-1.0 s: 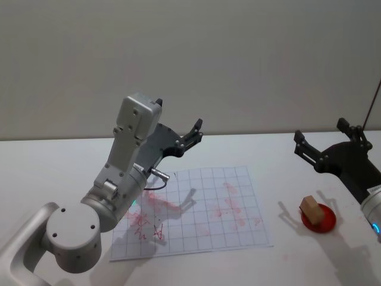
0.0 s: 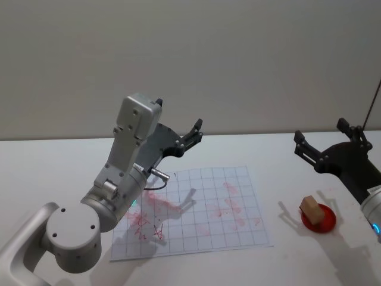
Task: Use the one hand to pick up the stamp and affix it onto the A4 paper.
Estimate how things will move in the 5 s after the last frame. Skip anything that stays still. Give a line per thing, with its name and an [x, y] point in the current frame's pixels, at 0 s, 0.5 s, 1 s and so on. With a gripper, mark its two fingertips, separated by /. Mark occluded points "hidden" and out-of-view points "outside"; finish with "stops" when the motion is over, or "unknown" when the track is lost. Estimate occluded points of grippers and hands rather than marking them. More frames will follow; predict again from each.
wooden block stamp: [312, 210] [312, 210] [312, 210] [312, 210] [312, 210] [312, 211] [310, 212] [293, 202] [271, 189] [250, 176] [237, 187]
robot's right gripper: [297, 137]/[337, 124] [313, 162]/[353, 150] [330, 209]/[369, 198] [320, 226]/[356, 213] [303, 223]/[336, 208] [299, 220]/[323, 208] [304, 216]/[314, 211] [305, 211]/[313, 207] [287, 185]/[294, 181] [247, 181]/[254, 175] [223, 202]/[229, 197]

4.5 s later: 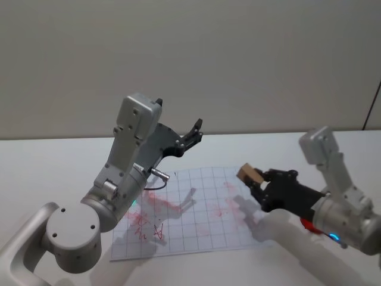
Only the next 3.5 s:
wooden block stamp: [250, 176] [237, 187] [225, 198] [226, 195] [257, 167] [281, 167] [300, 185] [319, 203]
robot's right gripper: [247, 181]/[254, 175] [223, 202]/[229, 197] [217, 210]/[222, 204] [218, 202]/[223, 197] [244, 164]/[251, 159] [299, 174]/[306, 170] [316, 200]/[323, 197] [319, 208]/[327, 204]

